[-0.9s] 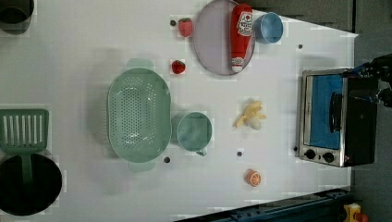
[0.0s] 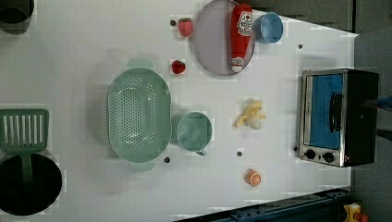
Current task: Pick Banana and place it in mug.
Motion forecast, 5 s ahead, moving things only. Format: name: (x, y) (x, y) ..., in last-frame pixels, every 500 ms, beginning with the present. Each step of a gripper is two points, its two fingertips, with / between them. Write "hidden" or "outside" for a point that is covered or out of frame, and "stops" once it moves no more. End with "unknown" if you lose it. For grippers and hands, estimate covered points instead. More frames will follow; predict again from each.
peeled toy banana: (251, 115) (251, 115) (251, 115) (251, 115) (251, 115) (259, 116) (298, 118) (338, 121) (348, 123) (286, 127) (223, 131)
robot gripper: (363, 103)/(375, 131) (306, 115)/(315, 125) (259, 122)/(266, 120) (252, 120)/(259, 119) (246, 119)/(252, 118) (249, 119)/(255, 118) (287, 123)/(293, 122) (326, 126)/(331, 125) (335, 130)/(340, 128) (272, 134)/(277, 132) (212, 135)/(217, 133)

